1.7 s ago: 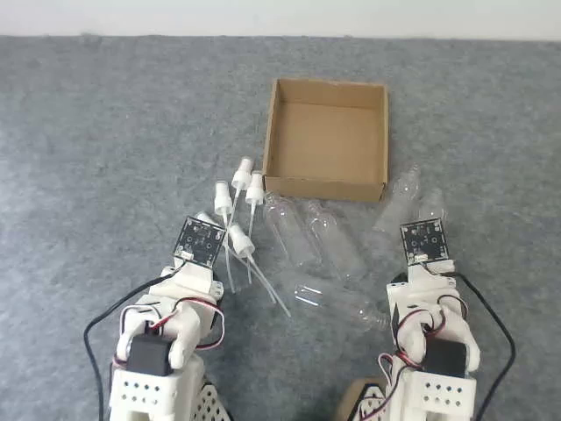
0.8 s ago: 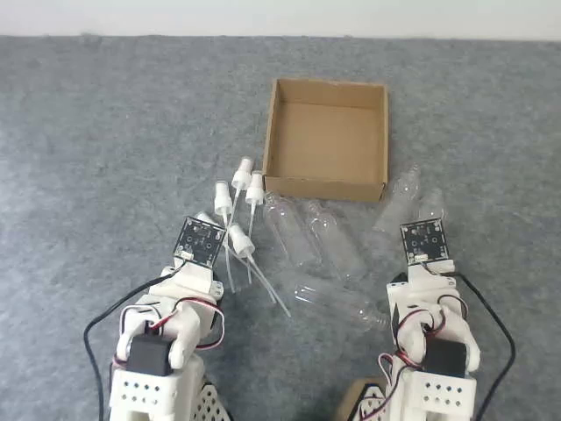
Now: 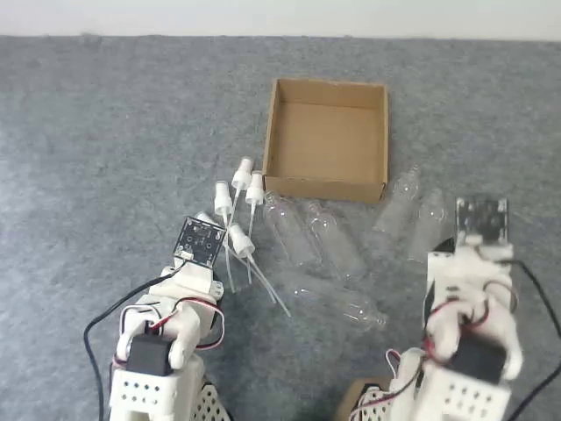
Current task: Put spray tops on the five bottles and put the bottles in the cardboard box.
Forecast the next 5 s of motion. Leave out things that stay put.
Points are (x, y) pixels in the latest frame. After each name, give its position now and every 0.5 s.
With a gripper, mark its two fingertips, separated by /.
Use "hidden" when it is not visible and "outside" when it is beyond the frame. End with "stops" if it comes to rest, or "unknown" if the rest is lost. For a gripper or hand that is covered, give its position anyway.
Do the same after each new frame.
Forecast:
white spray top: (224, 244) (224, 244) (224, 244) (224, 244) (224, 244) (224, 244) (224, 244) (203, 257) (196, 251) (192, 247) (186, 235)
clear plastic bottle: (427, 227) hidden hidden (484, 242) (497, 250) stops
left gripper: (202, 255)/(209, 258) (202, 255)/(209, 258) (194, 255)/(202, 258) (158, 254)/(167, 256) (125, 218)/(153, 222) (142, 214)/(178, 217) (172, 221)/(211, 221) (189, 224)/(216, 224) (193, 221)/(208, 223) (190, 218)/(205, 221) (183, 202)/(199, 204)
right gripper: (451, 239)/(478, 239) (432, 228)/(462, 229) (426, 224)/(458, 224) (467, 245)/(498, 237) (481, 257)/(510, 244) stops

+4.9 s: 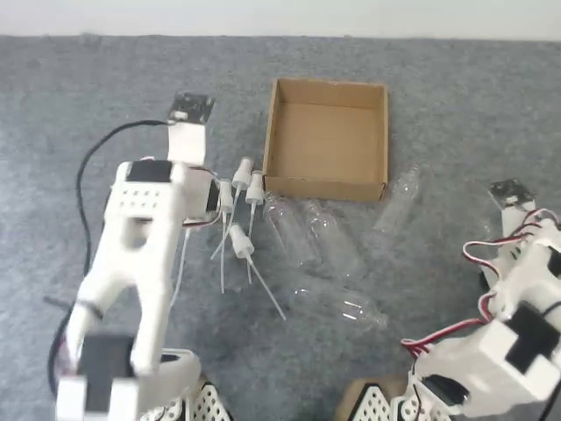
white spray top: (187, 233) (184, 243) (181, 251) (181, 252) (181, 253) (181, 253) (181, 253) (175, 204) (156, 152) (154, 134) (183, 142)
clear plastic bottle: (497, 253) (498, 245) (500, 238) (502, 233) (503, 228) hidden hidden hidden (351, 207) (269, 236) (265, 239)
left gripper: (184, 200)/(199, 203) (181, 208)/(197, 211) (179, 215)/(195, 218) (179, 216)/(195, 219) (179, 217)/(195, 219) (179, 217)/(195, 219) (179, 217)/(195, 219) (161, 160)/(184, 161) (123, 109)/(151, 102) (112, 100)/(140, 86) (147, 107)/(173, 95)
right gripper: (482, 263)/(511, 246) (483, 249)/(512, 236) (484, 236)/(514, 227) (482, 233)/(516, 226) (482, 231)/(518, 224) (485, 230)/(520, 224) (488, 229)/(522, 223) (429, 197)/(463, 187) (329, 198)/(362, 179) (243, 238)/(275, 210) (238, 243)/(269, 211)

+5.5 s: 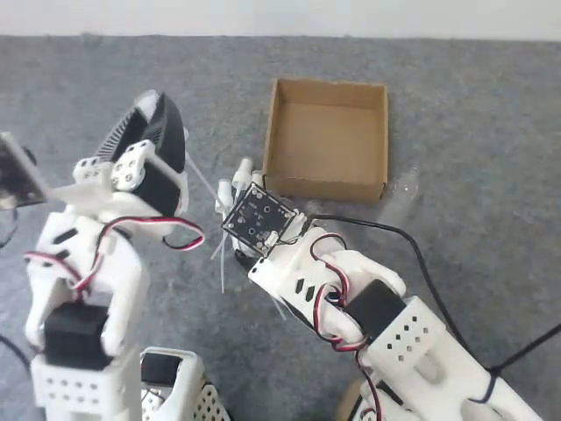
white spray top: (176, 141) (190, 153) (224, 181) (245, 186) (252, 185) (255, 183) (265, 170) (287, 139) (282, 125) (260, 122) (272, 129)
clear plastic bottle: (265, 239) (265, 239) (265, 239) (272, 235) (273, 231) (272, 226) (278, 212) (296, 183) (291, 171) (270, 170) (275, 174)
left gripper: (138, 106)/(164, 93) (157, 118)/(181, 104) (203, 150)/(227, 145) (228, 160)/(253, 158) (221, 150)/(253, 150) (209, 135)/(248, 137) (200, 136)/(243, 140) (196, 160)/(240, 165) (209, 178)/(256, 191) (233, 192)/(286, 217) (230, 192)/(280, 212)
right gripper: (238, 243)/(269, 211) (238, 243)/(269, 211) (238, 239)/(265, 205) (245, 230)/(268, 194) (245, 222)/(270, 189) (242, 215)/(273, 185) (249, 198)/(283, 173) (269, 166)/(306, 146) (265, 155)/(303, 138) (244, 158)/(284, 143) (250, 158)/(289, 146)

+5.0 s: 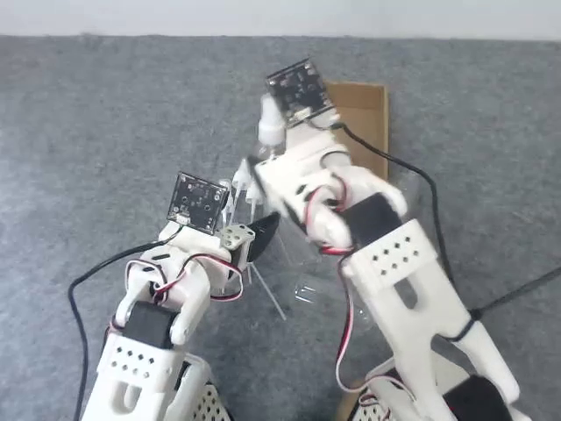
cardboard box: (326, 139) (326, 139) (326, 139) (326, 139) (326, 139) (326, 139) (323, 142) (321, 153) (319, 163) stops
white spray top: (272, 129) (308, 78) (301, 77) (324, 87) (348, 97) (348, 97) (348, 97) (348, 97) (348, 97) (325, 96) (301, 94)
white spray top: (253, 207) (253, 207) (253, 207) (253, 207) (253, 207) (252, 207) (248, 213) (247, 217) stops
clear plastic bottle: (275, 174) (304, 114) (298, 111) (318, 121) (338, 131) (338, 131) (338, 131) (338, 131) (338, 131) (318, 130) (297, 129)
clear plastic bottle: (292, 232) (292, 232) (292, 232) (292, 232) (292, 232) (292, 232) (290, 238) (287, 248) (284, 258) stops
clear plastic bottle: (335, 242) (335, 242) (335, 242) (335, 242) (335, 242) (335, 242) (335, 242) (331, 248) (328, 253) stops
left gripper: (230, 192)/(280, 212) (204, 183)/(224, 188) (205, 185)/(224, 189) (215, 171)/(242, 176) (224, 156)/(259, 163) (241, 168)/(269, 174) (249, 172)/(266, 176) (249, 181)/(266, 185) (250, 189)/(266, 194) (201, 195)/(228, 198) (153, 201)/(191, 202)
right gripper: (250, 158)/(289, 146) (288, 104)/(322, 93) (284, 101)/(315, 91) (303, 107)/(336, 99) (323, 112)/(357, 106) (323, 112)/(357, 106) (323, 112)/(357, 106) (323, 112)/(357, 106) (323, 112)/(357, 106) (302, 116)/(336, 107) (281, 119)/(314, 107)

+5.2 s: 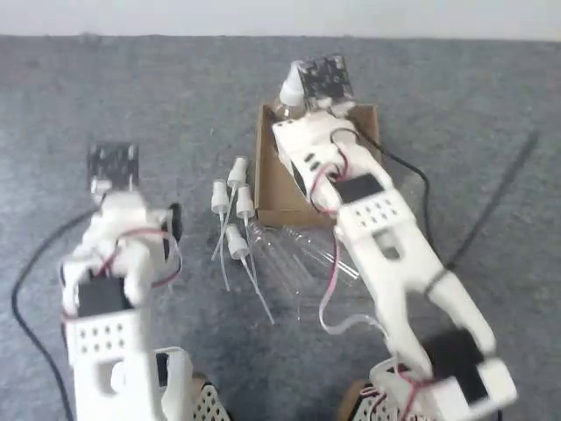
white spray top: (292, 94) (284, 97) (280, 97) (284, 95) (287, 92) (281, 89) (263, 95) (252, 112) stops
left gripper: (133, 203)/(176, 203) (133, 213)/(175, 212) (133, 219)/(174, 218) stops
right gripper: (273, 120)/(306, 107) (264, 116)/(299, 106) (259, 112)/(297, 105) (261, 109)/(301, 103) (260, 108)/(303, 102) (256, 95)/(299, 88) (255, 77)/(296, 68) (265, 107)/(299, 90) (274, 143)/(300, 122) stops

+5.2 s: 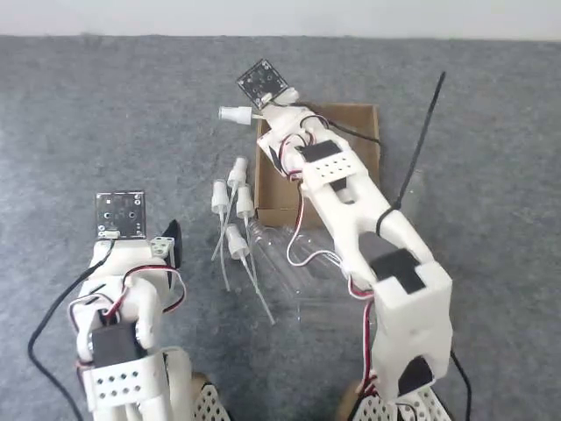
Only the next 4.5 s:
white spray top: (252, 116) (254, 116) (256, 116) (256, 118) (256, 118) (256, 118) (253, 132) (244, 155) (203, 213) (203, 213)
clear plastic bottle: hidden hidden hidden hidden (321, 176) (321, 178) (323, 172) (325, 170) (323, 189) (451, 180)
right gripper: (273, 143)/(297, 124) (274, 150)/(298, 130) (275, 157)/(298, 136) (280, 152)/(305, 132) (301, 157)/(323, 137) (299, 185)/(316, 162) (301, 182)/(317, 155) (303, 183)/(319, 153) (304, 202)/(322, 170) (423, 196)/(445, 164)

